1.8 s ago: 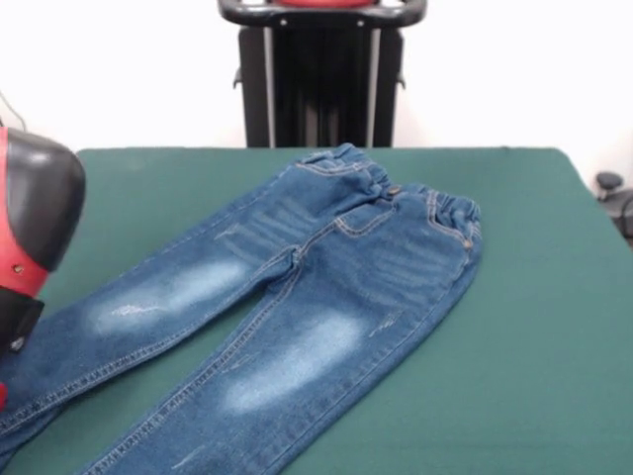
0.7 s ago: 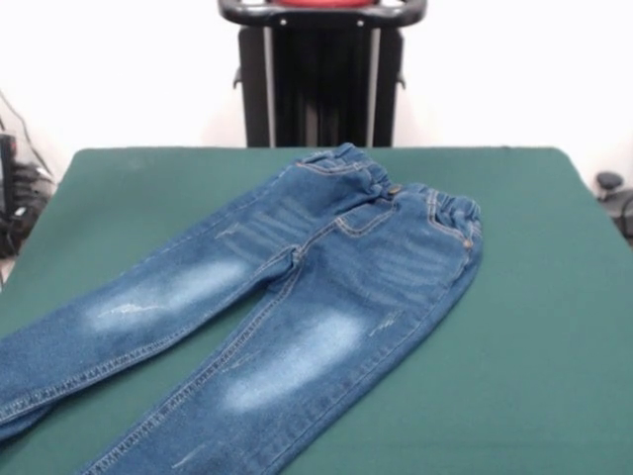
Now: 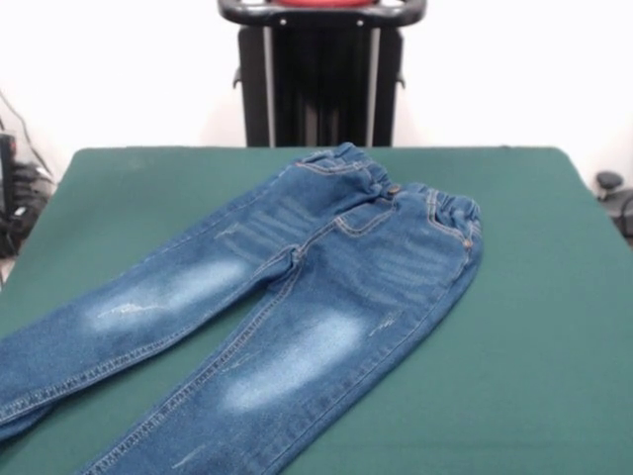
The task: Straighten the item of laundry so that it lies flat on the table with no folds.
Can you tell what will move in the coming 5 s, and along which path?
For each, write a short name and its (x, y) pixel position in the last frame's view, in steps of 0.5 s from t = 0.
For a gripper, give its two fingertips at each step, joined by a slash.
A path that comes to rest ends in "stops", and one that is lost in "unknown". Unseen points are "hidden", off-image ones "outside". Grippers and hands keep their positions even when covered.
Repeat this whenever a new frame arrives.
gripper: outside outside outside outside outside outside outside outside (25, 353)/outside (110, 349)/(72, 334) (168, 342)/(130, 326)

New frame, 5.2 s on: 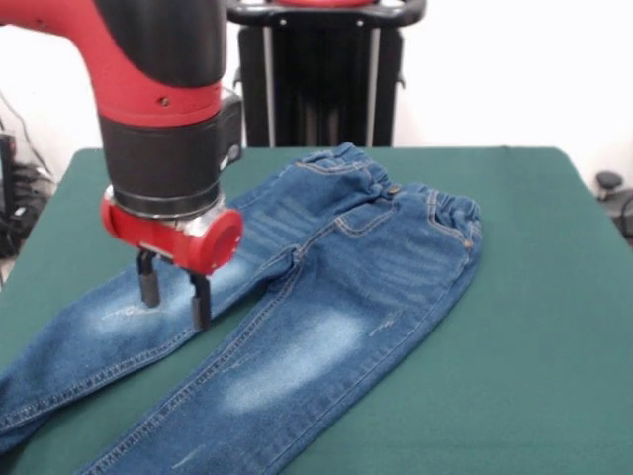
gripper: (191, 327)/(154, 309) (219, 301)/(186, 282) (240, 289)/(208, 271) (266, 278)/(237, 260) (316, 242)/(284, 225) (320, 217)/(290, 200) (304, 239)/(277, 222) (284, 282)/(262, 264) (285, 281)/(262, 263) (289, 241)/(263, 223) (288, 182)/(260, 165)

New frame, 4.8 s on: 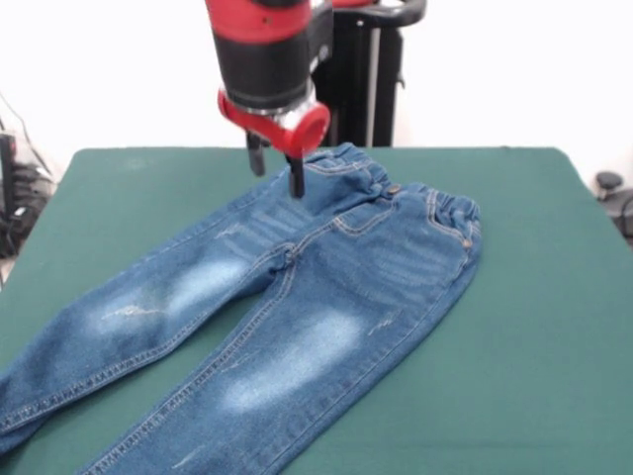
gripper: (288, 196)/(261, 179) (293, 169)/(266, 152) (310, 158)/(284, 142) (345, 141)/(318, 126) (359, 142)/(332, 127) (311, 203)/(289, 187) (314, 230)/(293, 213) (318, 223)/(297, 207) (332, 224)/(311, 208) (349, 194)/(327, 180) (371, 183)/(349, 169)

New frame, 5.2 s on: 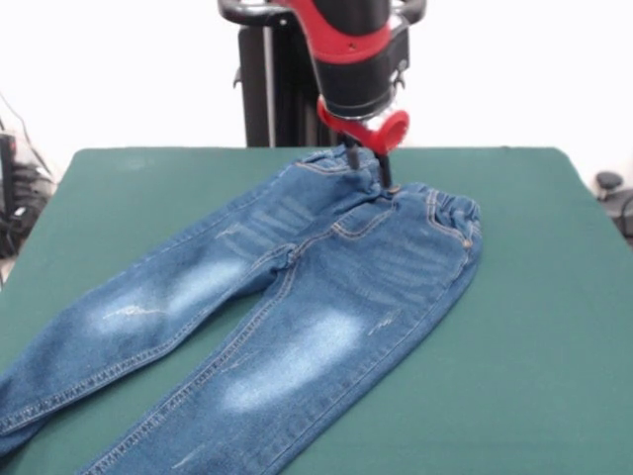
blue jeans: (255, 317) (255, 317) (255, 317) (256, 316) (257, 316) (269, 313) (290, 308) (306, 305) (316, 303) (325, 301) (324, 301)
gripper: (378, 186)/(356, 172) (376, 206)/(354, 192) (375, 221)/(355, 206) (377, 222)/(360, 205) (382, 223)/(369, 205) (402, 223)/(389, 205) (456, 221)/(442, 204) (490, 217)/(475, 200) (514, 212)/(498, 196) (537, 215)/(521, 200) (512, 225)/(489, 213)

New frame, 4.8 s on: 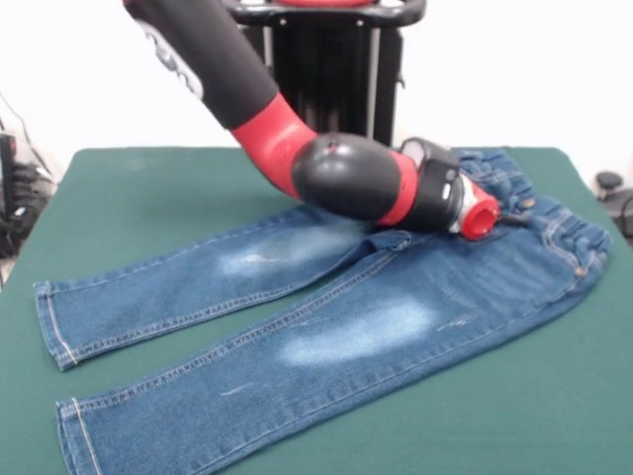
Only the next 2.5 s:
gripper: (525, 225)/(506, 212) (496, 222)/(471, 212) (446, 222)/(421, 210) (422, 222)/(398, 209) (409, 220)/(386, 207) (395, 171)/(370, 157)

